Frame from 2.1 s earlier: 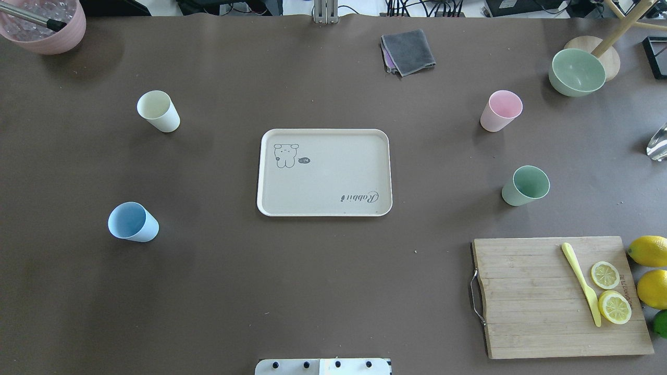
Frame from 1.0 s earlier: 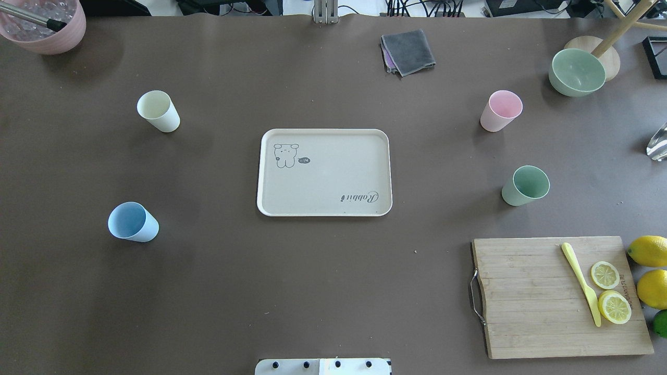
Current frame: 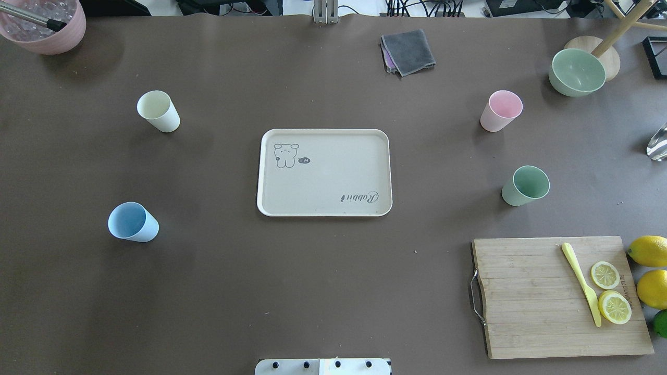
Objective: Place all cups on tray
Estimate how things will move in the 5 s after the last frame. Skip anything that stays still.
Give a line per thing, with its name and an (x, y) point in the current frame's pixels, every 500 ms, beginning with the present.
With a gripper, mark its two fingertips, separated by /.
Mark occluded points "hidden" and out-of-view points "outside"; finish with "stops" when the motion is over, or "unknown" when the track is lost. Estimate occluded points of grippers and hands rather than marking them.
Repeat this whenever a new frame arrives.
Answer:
green cup: (525, 185) (525, 185) (525, 185) (525, 185) (525, 185) (521, 183) (497, 174) (428, 166) (373, 172) (359, 179) (361, 176)
blue cup: (133, 222) (133, 222) (133, 222) (133, 222) (133, 222) (133, 222) (133, 222) (133, 222) (137, 220) (186, 195) (245, 173)
robot's left gripper: outside outside outside outside outside outside/(2, 163) (36, 189)/(70, 189) (92, 212)/(121, 215) (120, 211)/(137, 212) (169, 192)/(170, 192) (247, 166)/(248, 166)
robot's right gripper: outside outside (584, 162)/(620, 158) (545, 171)/(579, 168) (533, 178)/(562, 175) (536, 180)/(549, 179) (515, 170)/(516, 169) (438, 161)/(439, 161) (384, 172)/(385, 172) (371, 181)/(372, 181) (379, 172)/(381, 172)

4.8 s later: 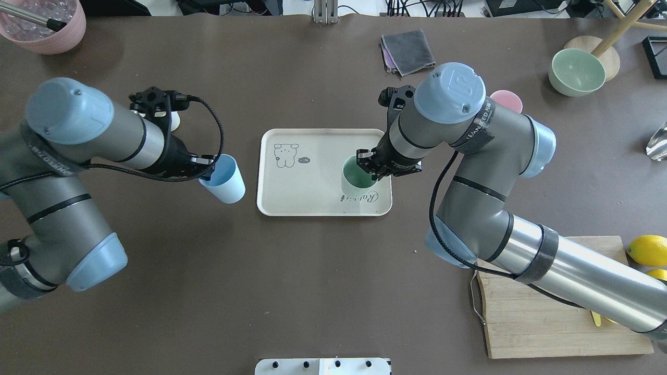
blue cup: (222, 178) (274, 167) (288, 174) (293, 179) stops
pink cup: (501, 110) (501, 110) (501, 110) (501, 110) (501, 110) (501, 110) (496, 110) (440, 105) (396, 109) (371, 126) (358, 142)
cream cup: (158, 111) hidden hidden hidden (158, 111) (158, 111) (158, 111) (158, 111) (165, 110) (179, 106) (227, 108)
robot's left gripper: (215, 174)/(216, 174) (270, 161)/(271, 161) (280, 166)/(282, 166) (269, 164)/(286, 163) (209, 122)/(250, 120) (152, 94)/(194, 95) (117, 84)/(157, 88) (104, 81)/(141, 85) (118, 96)/(152, 100) (145, 107)/(157, 109) (213, 107)/(214, 107)
robot's right gripper: (376, 175)/(377, 175) (376, 170)/(386, 171) (387, 142)/(423, 148) (472, 108)/(511, 109) (508, 98)/(547, 100) (510, 107)/(547, 109) (509, 117)/(526, 117) (462, 104)/(463, 105) (402, 111)/(403, 111) (377, 129)/(379, 130) (368, 142)/(376, 143)

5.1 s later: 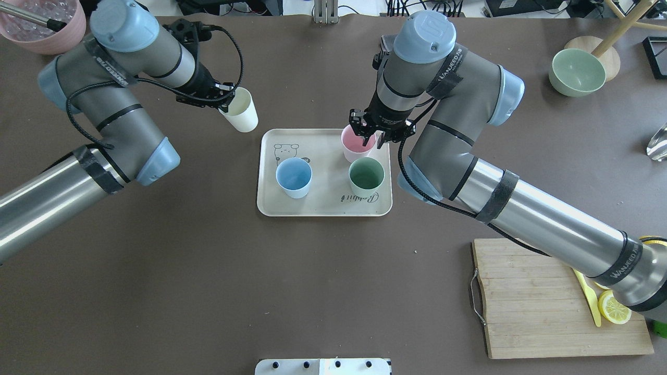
cream cup: (238, 109) (278, 128) (299, 146) stops
robot's left gripper: (223, 109)/(224, 109) (277, 132)/(278, 131) (271, 144)/(290, 142) (170, 106)/(208, 106) (28, 120)/(66, 129) outside outside outside stops
robot's right gripper: (367, 142)/(377, 143) (371, 120)/(409, 130) (404, 106)/(443, 117) (447, 88)/(486, 99) (546, 109)/(585, 111) (628, 135)/outside (663, 147)/outside outside outside outside outside

